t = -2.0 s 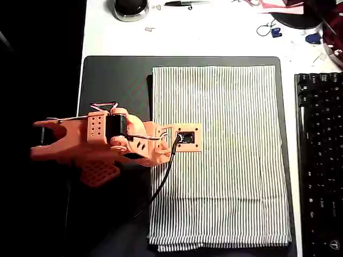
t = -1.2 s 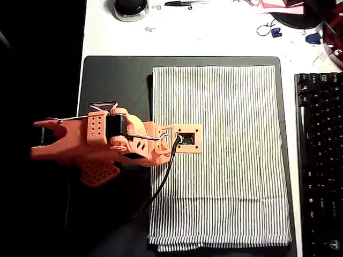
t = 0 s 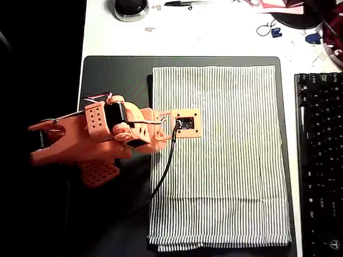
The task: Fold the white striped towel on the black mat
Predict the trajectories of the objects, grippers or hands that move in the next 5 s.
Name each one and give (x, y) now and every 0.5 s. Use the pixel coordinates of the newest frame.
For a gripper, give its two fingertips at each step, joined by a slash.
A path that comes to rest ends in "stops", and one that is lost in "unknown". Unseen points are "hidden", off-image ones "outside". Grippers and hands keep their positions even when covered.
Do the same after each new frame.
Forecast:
orange robot gripper: (156, 149)/(156, 145) (154, 135)/(154, 131) (166, 109)/(166, 104) (185, 80)/(184, 68) (200, 78)/(199, 59) (206, 81)/(205, 63) (206, 78)/(206, 73) (209, 78)/(208, 74) (206, 81)/(207, 71) (203, 84)/(204, 68) (200, 87)/(202, 67)

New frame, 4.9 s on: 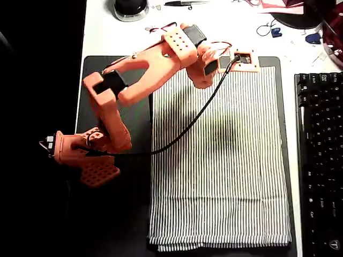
white striped towel: (218, 159) (218, 159) (218, 160) (221, 173) (222, 196) (222, 215) (221, 218) (221, 218) (221, 218) (220, 214) (226, 189)
orange robot gripper: (199, 87)/(202, 66) (202, 85)/(203, 72) (204, 82)/(205, 78) (211, 99)/(212, 95) (217, 148)/(217, 143) (207, 221)/(208, 217) (199, 256)/(202, 248) (209, 221)/(212, 208) (217, 196)/(218, 176) (219, 185)/(220, 176) (226, 156)/(226, 151)

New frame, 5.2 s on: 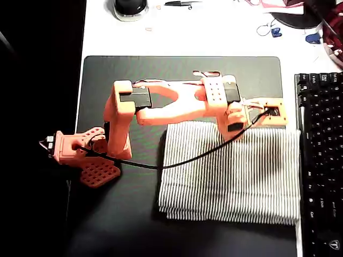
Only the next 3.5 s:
white striped towel: (231, 173) (231, 163) stops
orange robot gripper: (229, 139)/(229, 134) (219, 133)/(218, 121) (186, 144)/(185, 135) (167, 155)/(166, 150) (163, 164)/(163, 159) stops

